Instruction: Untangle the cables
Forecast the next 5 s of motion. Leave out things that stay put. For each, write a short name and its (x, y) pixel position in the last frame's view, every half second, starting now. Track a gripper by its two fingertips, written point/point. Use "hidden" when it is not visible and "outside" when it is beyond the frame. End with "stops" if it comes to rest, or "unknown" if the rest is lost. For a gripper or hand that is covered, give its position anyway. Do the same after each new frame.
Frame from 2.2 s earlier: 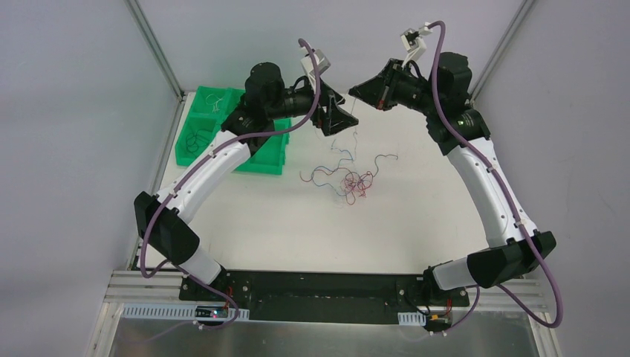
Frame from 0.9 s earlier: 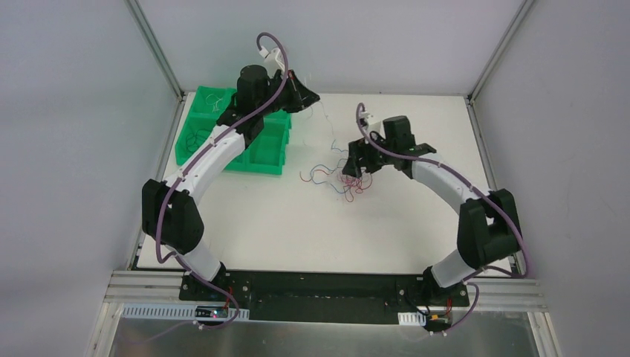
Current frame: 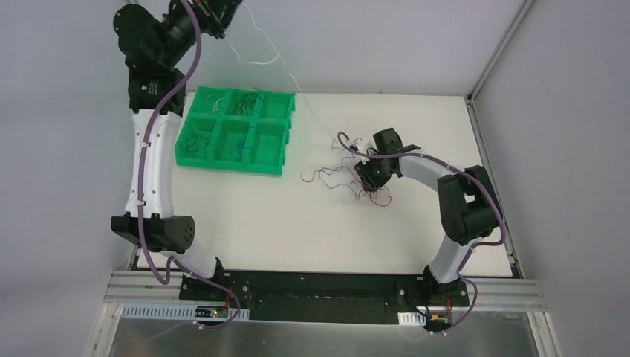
white cable: (276, 69) (241, 51) (191, 45) (188, 62) (186, 58) (197, 76) (207, 94) (214, 101) stops
blue cable: (341, 172) (347, 173) (353, 173) (354, 173) (354, 173) (354, 173) (354, 173) (354, 173) (354, 173) (349, 164) (349, 166)
red cable: (352, 184) (356, 186) (364, 189) (365, 189) (364, 189) (364, 189) (364, 189) (364, 190) (364, 190) (355, 179) (351, 179)
black cable: (369, 181) (378, 184) (391, 186) (393, 186) (392, 186) (392, 187) (392, 187) (392, 188) (391, 188) (376, 172) (371, 170)
pink cable: (372, 188) (383, 192) (396, 195) (397, 194) (397, 193) (397, 194) (397, 195) (397, 196) (396, 196) (379, 176) (375, 175)
robot's left gripper: outside outside outside outside outside (168, 13)/(169, 13) (191, 71)/(191, 71) (203, 93)/(204, 93) (187, 79)/(208, 76) (203, 76)/(228, 79) (303, 136)/(313, 157)
robot's right gripper: (365, 189)/(371, 184) (371, 193)/(377, 187) (389, 192)/(389, 192) (388, 189)/(388, 189) (386, 187)/(386, 187) (386, 187)/(386, 187) (387, 190)/(387, 190) (388, 193)/(388, 193) (387, 192)/(387, 192) (371, 174)/(371, 174) (360, 164)/(360, 164)

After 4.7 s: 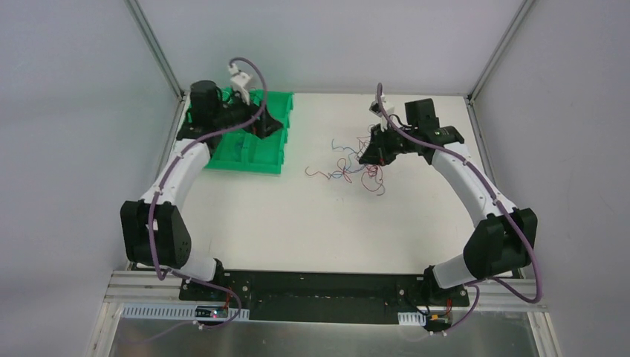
blue cable: (348, 161) (349, 170) (351, 180) (354, 185) (303, 90) (278, 81) (248, 88) (219, 78) (206, 70) (210, 85) (218, 107)
red cable: (349, 174) (352, 182) (355, 190) (359, 197) (375, 195) stops
black cable: (367, 165) (374, 174) (382, 183) (390, 190) (406, 194) (412, 195) stops
pink cable: (371, 169) (377, 180) (384, 191) (390, 201) (410, 207) (417, 206) stops
robot's left gripper: (264, 110)/(282, 123) (314, 149)/(324, 165) (333, 163)/(348, 164) (357, 164)/(358, 164) (323, 77)/(323, 77) (275, 31)/(275, 31) (259, 77)/(259, 77) (227, 68)/(228, 68) (215, 50)/(216, 51) (220, 73)/(221, 73) (225, 87)/(226, 88)
robot's right gripper: (360, 161)/(360, 161) (366, 177)/(366, 177) (372, 194)/(372, 194) (380, 197)/(380, 197) (400, 204)/(401, 203) (404, 201)/(408, 200) stops

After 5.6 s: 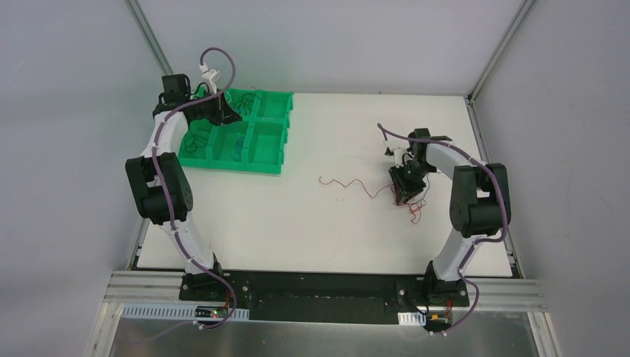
blue cable: (229, 136) (231, 141) (233, 146) (233, 148) stops
red cable: (378, 194) (368, 193) (358, 192) (356, 193) (356, 193) (356, 192) (347, 151) (293, 95) (281, 81) (274, 83) (265, 86)
black cable: (411, 194) (396, 193) (381, 191) (365, 194) (363, 195) (361, 197) (359, 188) (361, 190) stops
pink cable: (414, 205) (401, 204) (388, 203) (379, 203) (379, 202) (379, 200) (386, 185) (399, 191) (401, 199) (399, 202) (398, 203)
robot's left gripper: (241, 116)/(242, 116) (234, 120)/(244, 123) (267, 121)/(278, 134) (320, 168)/(327, 178) (343, 188)/(350, 196) (352, 191)/(352, 192) (325, 121)/(325, 121) (282, 63)/(282, 64) (260, 43)/(261, 44) (262, 58)/(263, 58) (261, 54)/(262, 54)
robot's right gripper: (398, 203)/(402, 202) (398, 201)/(398, 201) (372, 171)/(372, 171) (383, 189)/(393, 188) (384, 194)/(393, 194) (383, 191)/(392, 191) (396, 189)/(396, 189) (414, 190)/(414, 190) (421, 192)/(421, 192) (417, 199)/(417, 199) (416, 200)/(416, 200)

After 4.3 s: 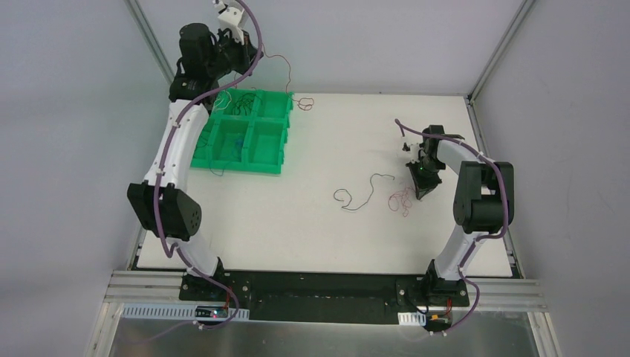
red cable: (285, 82) (262, 85) (268, 87) (279, 82) (279, 89) (271, 82) (272, 91) (272, 92) (272, 80) (268, 74) (254, 94)
robot's left gripper: (262, 51)/(262, 52) (260, 55)/(261, 55) (265, 61)/(266, 61) (276, 54)/(276, 54) (276, 65)/(277, 65) (251, 35)/(251, 35) (264, 69)/(264, 69) (284, 68)/(285, 68) (274, 41)/(275, 41) (258, 35)/(259, 35) (254, 55)/(255, 55)

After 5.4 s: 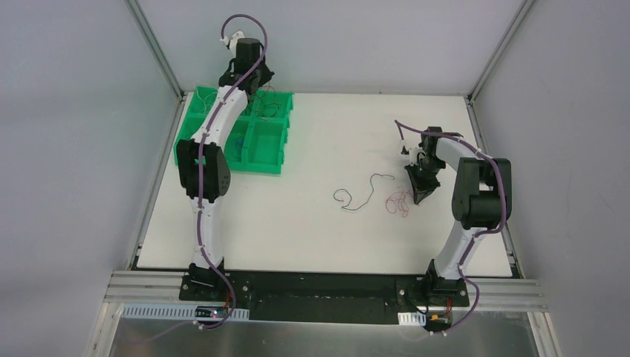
black cable: (362, 192) (362, 192) (362, 192) (362, 192) (362, 192) (362, 192) (362, 192) (362, 192) (362, 192) (333, 185) (260, 165)
pink cable: (398, 203) (397, 205) (397, 206) (397, 208) (397, 209) (396, 210) (395, 211) (377, 194) (398, 208) (406, 213) (406, 209)
robot's left gripper: (266, 75)/(267, 74) (273, 64)/(274, 64) (284, 73)/(285, 73) (286, 66)/(286, 66) (280, 88)/(280, 88) (278, 103)/(279, 103) (264, 96)/(287, 95) (288, 112)/(304, 126) (359, 201)/(361, 218) (361, 203)/(361, 204) (304, 114)/(305, 115)
robot's right gripper: (415, 202)/(415, 202) (415, 202)/(415, 202) (416, 205)/(416, 205) (415, 211)/(415, 211) (415, 213)/(415, 213) (415, 213)/(415, 213) (410, 211)/(410, 211) (392, 184)/(392, 184) (415, 203)/(415, 203) (421, 210)/(421, 210) (424, 195)/(424, 195)

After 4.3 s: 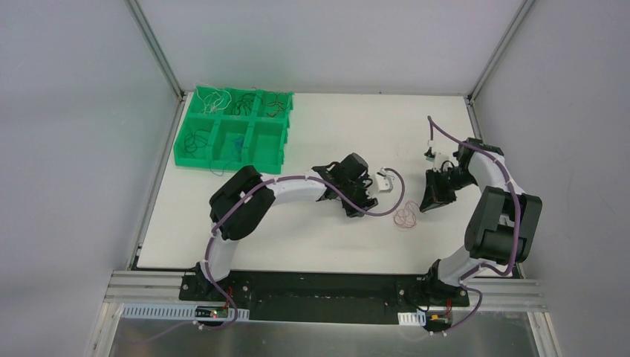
black cable: (362, 192) (289, 173) (216, 153) (173, 152) (177, 166) (177, 147) (189, 143) (195, 143) stops
pink cable: (406, 215) (406, 211) (406, 207) (405, 204) (404, 204) (404, 204) (405, 204) (401, 201) (359, 179) (351, 202) (357, 216)
robot's left gripper: (361, 203)/(363, 215) (350, 172)/(350, 173) (227, 85)/(227, 85) (182, 146)/(183, 145) (181, 153)/(182, 153) (179, 128)/(180, 127) (206, 126)/(206, 126) (186, 121)/(198, 117) (175, 97)/(197, 98) (262, 142)/(276, 151) (320, 190)/(332, 196)
robot's right gripper: (421, 209)/(421, 209) (424, 201)/(424, 201) (423, 193)/(423, 193) (418, 194)/(418, 194) (416, 194)/(416, 194) (415, 195)/(415, 195) (418, 195)/(418, 195) (418, 194)/(418, 194) (373, 169)/(373, 169) (377, 209)/(377, 209) (380, 212)/(380, 212)

